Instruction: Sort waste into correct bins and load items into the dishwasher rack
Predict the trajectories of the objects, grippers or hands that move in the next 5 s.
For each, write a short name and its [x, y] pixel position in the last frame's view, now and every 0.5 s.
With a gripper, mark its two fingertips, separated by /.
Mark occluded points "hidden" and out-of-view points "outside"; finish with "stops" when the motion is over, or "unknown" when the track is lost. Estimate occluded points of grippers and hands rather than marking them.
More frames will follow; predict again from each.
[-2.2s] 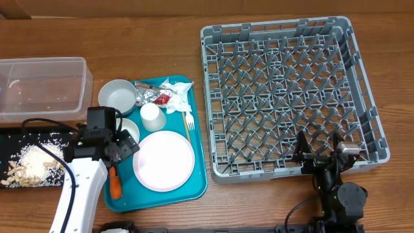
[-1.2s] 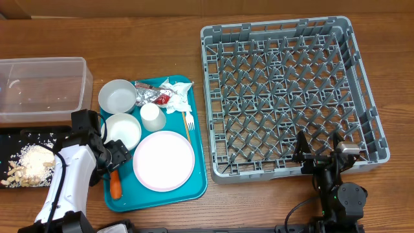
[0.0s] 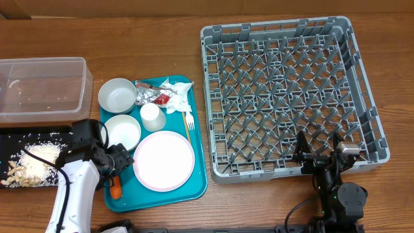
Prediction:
orange carrot: [114, 181] [115, 180] [115, 179] [116, 178] [114, 176] [103, 165] [72, 158] [41, 157] [38, 152] [40, 146] [41, 144]
robot's left gripper: [106, 177]/[127, 160] [108, 183]/[128, 167] [113, 185]/[130, 171] [119, 182]/[124, 177] [117, 182]/[122, 177] [105, 169]/[111, 165] [73, 159]/[78, 153] [33, 165]/[35, 158] [26, 156]/[28, 148] [25, 158]/[29, 144] [33, 150]/[39, 125]

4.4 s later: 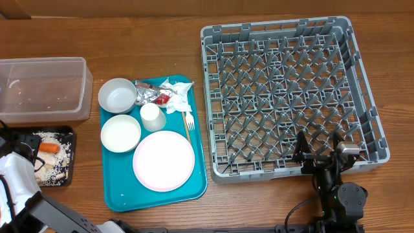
robot's left gripper: [25, 158]/[29, 144] [32, 151]/[37, 132] [57, 121]/[71, 94] [99, 127]/[130, 114] [75, 152]/[110, 136] [60, 160]/[86, 132] [50, 171]/[75, 141] [48, 180]/[63, 144] [51, 179]/[66, 144] [56, 179]/[71, 144] [56, 180]/[71, 145]
robot's right gripper: [300, 132]/[332, 134] [300, 133]/[332, 134] [300, 133]/[332, 134] [300, 132]/[332, 134] [300, 132]/[332, 134] [298, 132]/[330, 132] [266, 163]/[277, 143] [279, 173]/[291, 144] [280, 130]/[294, 103] [213, 101]/[244, 87] [169, 106]/[200, 92]

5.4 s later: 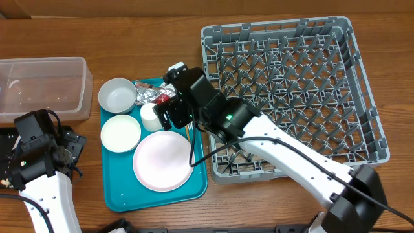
pink plate: [164, 161] [164, 161] [164, 161] [164, 161] [164, 161] [164, 161] [161, 164] [157, 160] [195, 110] [259, 59] [283, 42]
robot's right gripper: [157, 113]/[186, 98] [161, 115]/[192, 99] [177, 141]/[201, 127] [172, 152]/[192, 137] [173, 152]/[191, 138] [177, 149]/[189, 141] [185, 147]/[187, 145] [182, 141]/[182, 141] [221, 101]/[221, 101] [300, 56]/[300, 56] [321, 41]/[321, 41]

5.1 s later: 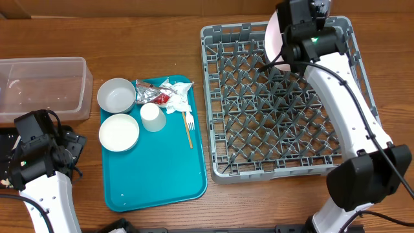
pink plate: [286, 40] [282, 46] [277, 51] [274, 52] stops
robot's left gripper: [56, 180]/[71, 145] [56, 180]/[71, 145] [56, 180]/[71, 145] [56, 180]/[71, 145] [56, 180]/[71, 145] [56, 180]/[71, 145] [56, 180]/[71, 145] [56, 180]/[71, 145] [56, 180]/[71, 145] [85, 173]/[95, 138] [89, 170]/[109, 140]
robot's right gripper: [321, 41]/[321, 41] [312, 50]/[312, 50] [290, 55]/[307, 54] [252, 49]/[289, 49] [200, 64]/[233, 62] [162, 102]/[193, 94] [178, 84]/[212, 76] [293, 39]/[335, 48] [304, 38]/[346, 49] stops

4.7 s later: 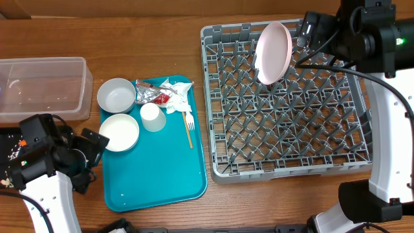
white bowl: [119, 133] [119, 133] [119, 134] [119, 135] [138, 143] [168, 151] [173, 155] [166, 157] stops
robot's left gripper: [90, 175]/[105, 142] [89, 163]/[109, 136] [94, 164]/[116, 140] [106, 150]/[107, 149] [119, 158]/[119, 158] [153, 156]/[153, 156] [159, 164]/[160, 163] [135, 171]/[159, 158] [114, 141]/[145, 123] [67, 161]/[87, 127] [67, 161]/[87, 127]
robot's right gripper: [305, 38]/[346, 49] [304, 38]/[346, 49] [304, 38]/[346, 49] [304, 38]/[346, 49] [304, 38]/[346, 49] [304, 38]/[346, 49] [304, 38]/[346, 49] [303, 37]/[344, 49] [270, 50]/[305, 61] [206, 115]/[236, 107] [176, 151]/[199, 136]

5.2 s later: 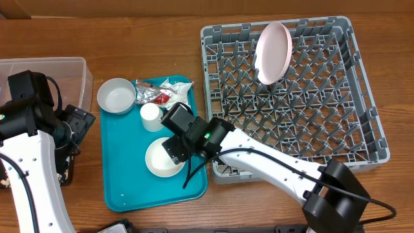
white bowl: [166, 157] [166, 157] [166, 157] [163, 156] [174, 129] [251, 64] [345, 30] [360, 46] [375, 61] [362, 61] [342, 56]
robot's right gripper: [173, 151]/[194, 136] [175, 155]/[192, 144] [178, 154]/[188, 148] [186, 155]/[187, 155] [185, 137]/[185, 137] [293, 52]/[293, 52] [386, 44]/[386, 44] [386, 68]/[386, 68] [390, 73]/[390, 73] [382, 76]/[382, 76] [345, 70]/[348, 70]

